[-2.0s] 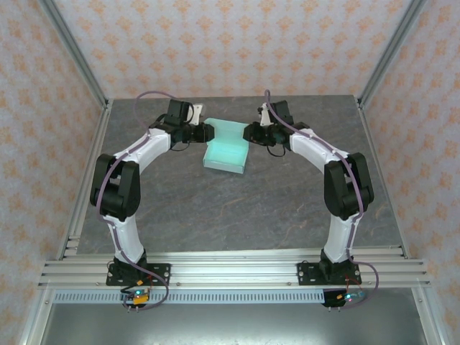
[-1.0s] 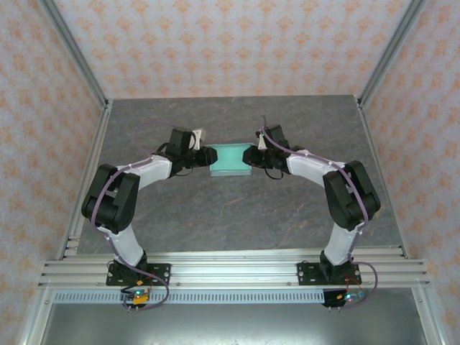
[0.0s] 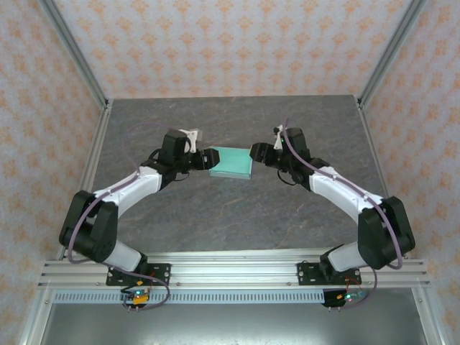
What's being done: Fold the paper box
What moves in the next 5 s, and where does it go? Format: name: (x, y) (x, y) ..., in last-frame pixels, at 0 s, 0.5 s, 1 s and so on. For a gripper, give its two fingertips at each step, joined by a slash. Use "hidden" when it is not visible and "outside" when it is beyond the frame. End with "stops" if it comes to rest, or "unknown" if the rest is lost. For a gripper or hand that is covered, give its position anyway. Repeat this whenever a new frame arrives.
mint green paper box: (231, 162) (231, 162) (229, 166) (231, 166) (234, 165) (236, 163) (235, 161) (235, 158) (236, 158) (238, 161) (241, 165)
robot's left gripper: (205, 157)/(219, 156) (194, 139)/(215, 134) (194, 170)/(212, 167) (201, 168)/(211, 168) (214, 164)/(218, 164) (214, 163)/(217, 163) (214, 163)/(216, 163) (207, 163)/(215, 158) (208, 143)/(222, 155) (219, 155)/(227, 175) (227, 164)/(232, 181)
robot's right gripper: (253, 150)/(265, 153) (254, 135)/(265, 146) (252, 158)/(265, 163) (257, 151)/(270, 155) (252, 157)/(263, 165) (252, 153)/(260, 164) (249, 151)/(254, 163) (247, 151)/(249, 159) (251, 150)/(253, 159) (255, 155)/(258, 166) (255, 157)/(258, 167)

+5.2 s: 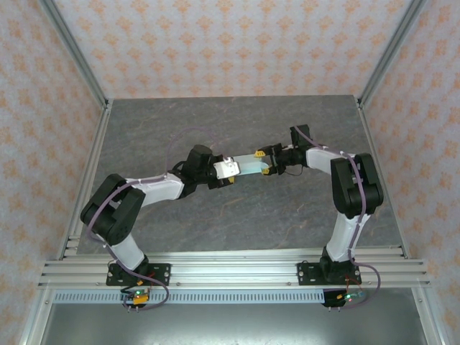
robot's right gripper: (255, 157)/(258, 168) (257, 153)/(260, 168) (277, 147)/(287, 156) (264, 168)/(275, 162) (260, 158)/(263, 157) (260, 159)/(266, 157) (259, 158)/(261, 157) (258, 158)/(260, 158) (258, 158)/(260, 158) (256, 166)/(266, 166) (255, 173)/(268, 158)

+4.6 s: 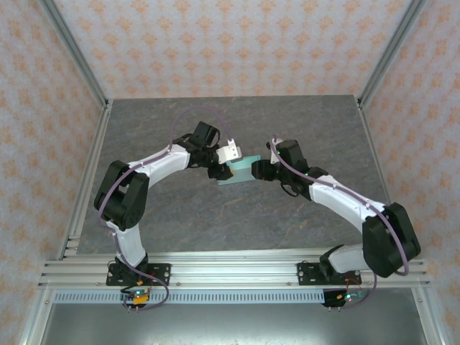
robot's left gripper: (230, 163)/(233, 174) (232, 168)/(233, 178) (232, 171)/(233, 181) (229, 165)/(231, 181) (212, 147)/(222, 160) (205, 134)/(218, 136) (214, 143)/(224, 139) (223, 150)/(231, 146) (224, 150)/(232, 145) (222, 153)/(232, 149) (210, 139)/(224, 137)
robot's right gripper: (254, 167)/(266, 166) (260, 180)/(269, 161) (257, 185)/(257, 169) (256, 181)/(256, 172) (259, 174)/(261, 166) (259, 172)/(261, 164) (258, 171)/(261, 163) (258, 172)/(261, 164) (259, 172)/(261, 164) (258, 172)/(261, 164) (256, 174)/(257, 166)

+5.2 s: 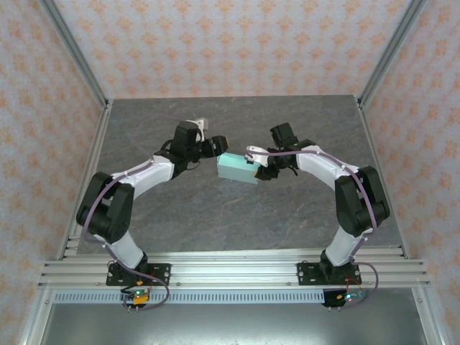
robot's left gripper: (211, 145)/(225, 142) (208, 157)/(221, 155) (208, 158)/(221, 155) (209, 158)/(221, 155) (208, 156)/(221, 152) (210, 156)/(222, 151) (210, 155)/(222, 151) (211, 156)/(222, 151) (211, 156)/(223, 151) (205, 159)/(217, 154) (204, 162)/(216, 157)
robot's right gripper: (256, 174)/(257, 166) (253, 174)/(254, 165) (253, 178)/(255, 167) (255, 180)/(256, 168) (251, 183)/(252, 171) (248, 186)/(248, 174) (247, 179)/(248, 168) (247, 177)/(248, 161) (248, 180)/(251, 169) (250, 178)/(252, 169) (252, 177)/(254, 168)

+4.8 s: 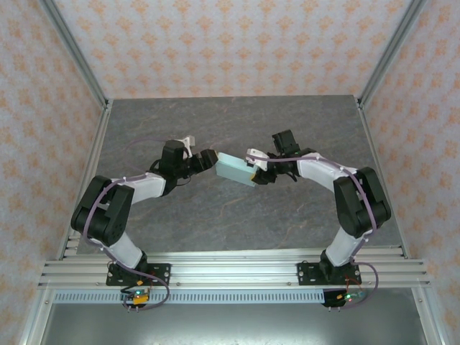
mint green paper box: (237, 170) (238, 168) (238, 167) (238, 167) (240, 167) (241, 166) (240, 169) (242, 175) stops
robot's left gripper: (204, 162)/(216, 156) (205, 160)/(217, 156) (202, 158)/(214, 155) (206, 158)/(219, 156) (207, 157)/(220, 155) (207, 158)/(220, 156) (203, 173)/(218, 171) (171, 160)/(196, 158) (148, 143)/(178, 145) (144, 158)/(171, 159) (137, 161)/(162, 160)
robot's right gripper: (252, 177)/(254, 169) (253, 176)/(255, 167) (250, 173)/(253, 159) (250, 174)/(250, 159) (254, 179)/(255, 165) (258, 175)/(263, 159) (256, 175)/(258, 160) (259, 190)/(261, 163) (283, 129)/(314, 116) (310, 166)/(337, 168) (313, 157)/(338, 163)

